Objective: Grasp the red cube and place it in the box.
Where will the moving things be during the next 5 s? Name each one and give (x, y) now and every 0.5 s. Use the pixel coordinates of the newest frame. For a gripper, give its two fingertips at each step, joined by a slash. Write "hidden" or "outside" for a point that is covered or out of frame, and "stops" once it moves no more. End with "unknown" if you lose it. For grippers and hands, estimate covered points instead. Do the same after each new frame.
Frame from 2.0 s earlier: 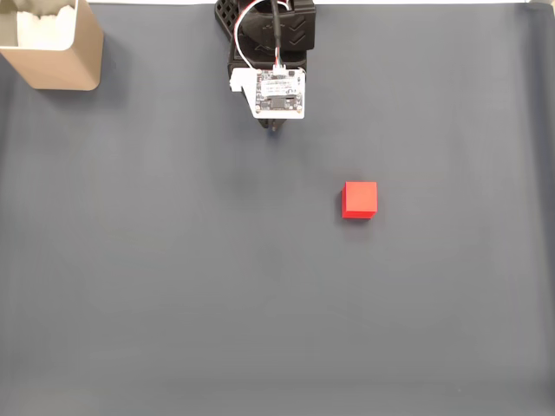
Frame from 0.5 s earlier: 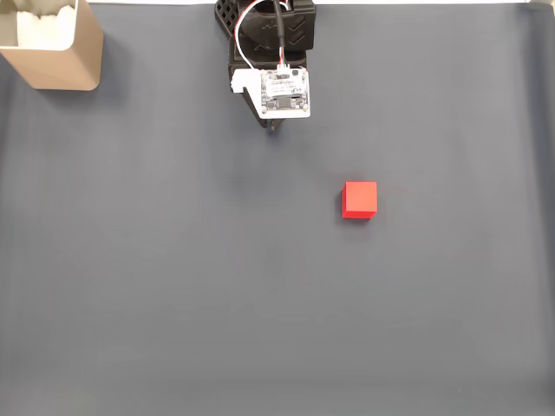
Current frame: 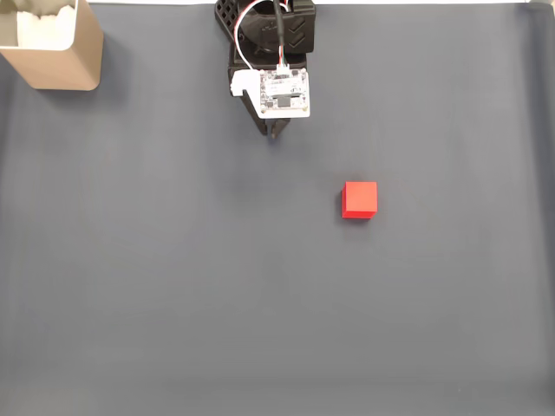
black gripper: (265, 134)/(274, 138) (270, 139)/(279, 142) (275, 144)/(284, 146) (301, 145)/(312, 146) (328, 145)/(340, 146) (335, 146)/(350, 147) (340, 155)/(384, 148) (341, 167)/(411, 152) (335, 176)/(407, 169) (333, 183)/(406, 175) (334, 188)/(403, 180)

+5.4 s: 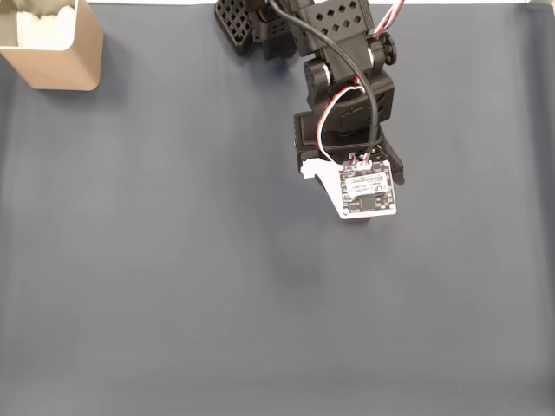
red cube: (359, 199) (359, 199) (359, 199) (359, 200) (359, 200) (360, 201) (360, 199) (360, 196) hidden (218, 209) (173, 199)
black gripper: (336, 192)/(401, 184) (338, 195)/(404, 184) (341, 199)/(406, 185) (342, 201)/(401, 188) (342, 203)/(392, 193) (342, 205)/(383, 198) (342, 203)/(379, 198) (342, 200)/(379, 194) (295, 203)/(334, 204) (229, 205)/(271, 216) (156, 192)/(195, 215)

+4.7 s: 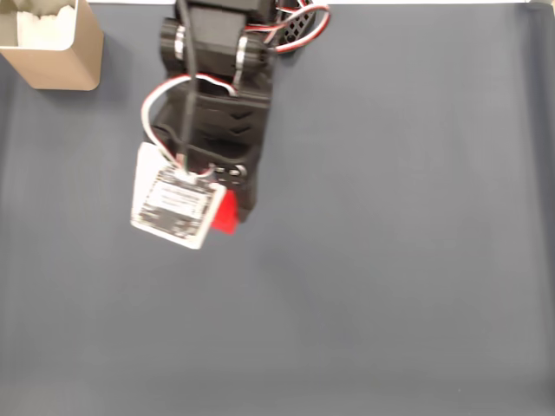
red cube: (218, 209) (144, 192) (82, 133) (59, 92) (37, 54) (29, 31) (24, 13) (29, 5) (25, 5) (21, 5) (26, 9)
black gripper: (199, 205)/(241, 221) (128, 184)/(165, 211) (73, 121)/(95, 155) (56, 78)/(68, 114) (37, 38)/(41, 76) (30, 19)/(30, 52) (26, 6)/(23, 31) (30, 0)/(26, 22) (27, 0)/(22, 21) (22, 0)/(16, 20) (25, 0)/(21, 24)

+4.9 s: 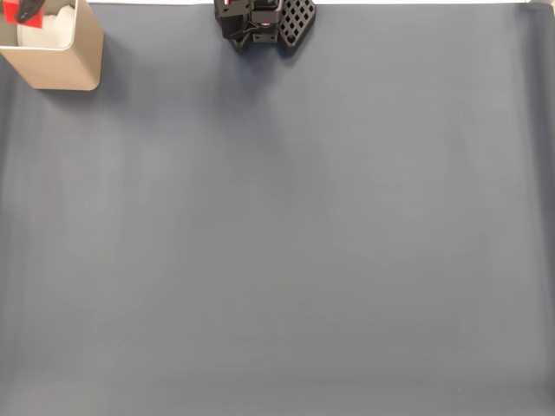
red cube: (23, 6) (37, 19) (50, 32) (58, 40) stops
black gripper: (25, 0)/(20, 22) (26, 0)/(26, 35) (27, 0)/(33, 49) (35, 8)/(41, 57) (54, 27)/(51, 58) (121, 86)/(122, 105) (201, 156)/(209, 164) (250, 176)/(260, 179) (279, 163)/(288, 165) (276, 149)/(286, 151) (272, 146)/(281, 149)

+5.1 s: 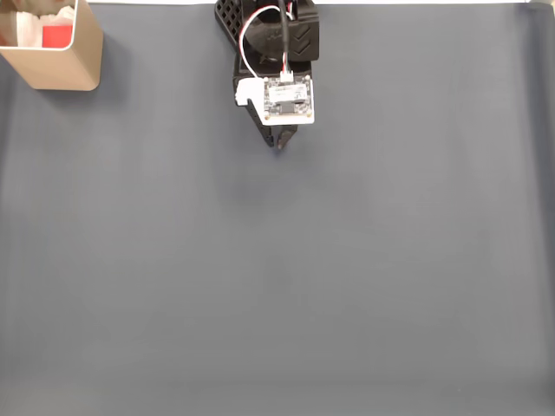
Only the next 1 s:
black gripper: (271, 146)/(280, 149) (267, 133)/(276, 137) (266, 128)/(275, 132)

